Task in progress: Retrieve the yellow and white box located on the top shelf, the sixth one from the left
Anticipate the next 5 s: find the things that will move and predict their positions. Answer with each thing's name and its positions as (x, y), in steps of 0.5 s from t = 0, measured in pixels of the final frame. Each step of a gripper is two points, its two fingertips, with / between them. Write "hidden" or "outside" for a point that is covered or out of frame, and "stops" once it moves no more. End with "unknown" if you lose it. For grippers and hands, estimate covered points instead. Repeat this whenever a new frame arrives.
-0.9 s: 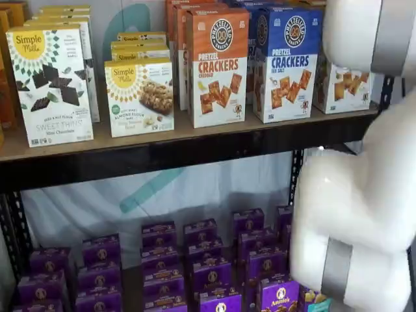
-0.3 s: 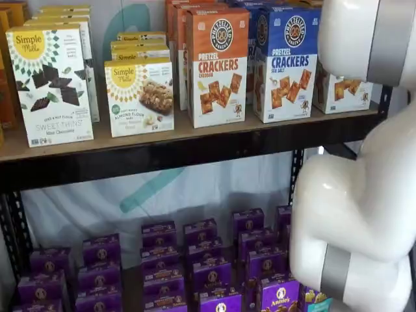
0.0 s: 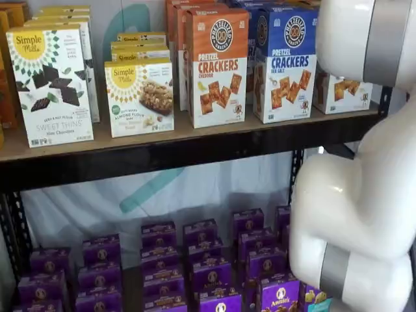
yellow and white pretzel cracker box: (346, 58) (346, 58) (346, 58) (346, 58) (347, 58) (348, 58) (349, 58) (349, 58) (350, 58) (351, 57) (355, 56)
robot gripper: (334, 51)/(396, 50) (334, 47)/(394, 45) (334, 42)/(391, 40) (333, 37)/(388, 35) (332, 34)/(386, 32) (332, 33)/(385, 32) (333, 33)/(385, 31) (334, 33)/(385, 32) (334, 33)/(385, 32) (336, 32)/(386, 31) (340, 31)/(391, 30)

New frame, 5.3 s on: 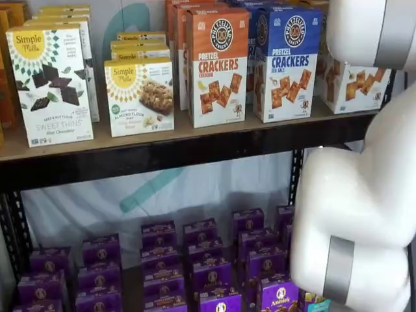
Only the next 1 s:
yellow and white pretzel cracker box: (359, 57) (360, 75) (361, 92)
robot gripper: (344, 32)/(396, 31) (345, 47)/(400, 46) (346, 62)/(404, 60)

